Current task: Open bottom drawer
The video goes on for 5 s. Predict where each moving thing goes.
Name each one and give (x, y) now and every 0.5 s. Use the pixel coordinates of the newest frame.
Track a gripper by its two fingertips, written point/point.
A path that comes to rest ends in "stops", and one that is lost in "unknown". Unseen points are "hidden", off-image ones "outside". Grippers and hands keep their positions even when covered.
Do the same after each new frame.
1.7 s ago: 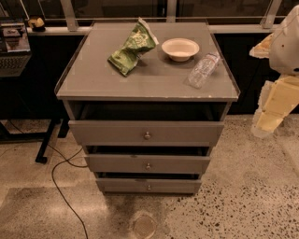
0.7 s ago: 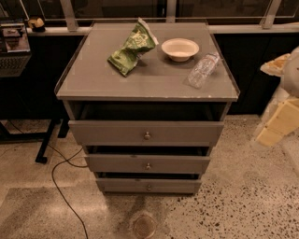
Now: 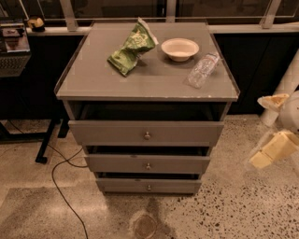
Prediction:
robot gripper with yellow fingers: (249, 167)/(258, 100) (246, 171)/(256, 108) (241, 180)/(254, 116) (233, 191)/(251, 128) (221, 201)/(242, 148) (217, 202)/(240, 156) (213, 204)/(238, 165) (209, 206)/(234, 173) (202, 208)/(225, 178) (195, 210)/(217, 182) (193, 211)/(214, 187)

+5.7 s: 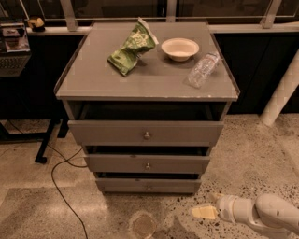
robot gripper with yellow fingers: (190, 212)/(211, 195) (195, 208)/(198, 200) (197, 204)/(198, 201) (196, 205)/(197, 201) (193, 204)/(194, 201) (189, 202)/(191, 199) (186, 197)/(188, 194) (185, 194)/(186, 191) (182, 191)/(183, 189) (175, 186)/(177, 184) (172, 183)/(174, 181)

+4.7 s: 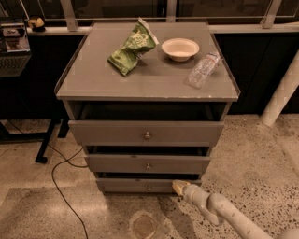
gray wooden drawer: (149, 183) (149, 183) (149, 183) (149, 183) (149, 183) (149, 183) (149, 183) (149, 184) (148, 186) stops
robot gripper with yellow fingers: (172, 183)/(174, 181) (172, 182)/(174, 179) (173, 177)/(175, 175) (176, 174)/(178, 172) (175, 174)/(177, 172) (174, 174)/(176, 172) (174, 175)/(176, 173) (178, 177)/(179, 175) (177, 180)/(178, 178) (176, 183)/(178, 181) (177, 184)/(178, 182)

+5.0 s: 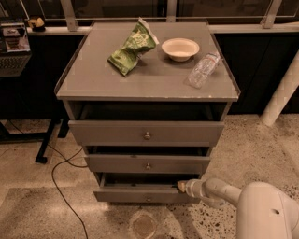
gray wooden drawer: (148, 189) (148, 190) (148, 192) (148, 193) (148, 195) (148, 196) (148, 197) (148, 199) (148, 202) (148, 204) (148, 204)
robot gripper with yellow fingers: (177, 184)/(178, 182) (177, 186)/(179, 185) (178, 190)/(179, 188) (179, 193)/(181, 191) (181, 196)/(182, 194) (181, 198)/(182, 196) (177, 199)/(178, 197) (174, 203)/(175, 201) (176, 210)/(177, 208) (177, 213)/(178, 211) (178, 211)/(179, 209)

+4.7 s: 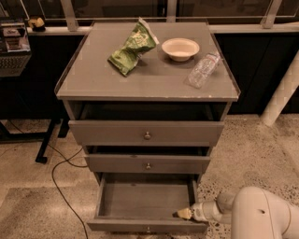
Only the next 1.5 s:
robot gripper with yellow fingers: (177, 214)/(178, 211) (179, 210)/(180, 207) (176, 208)/(183, 203) (172, 208)/(185, 201)

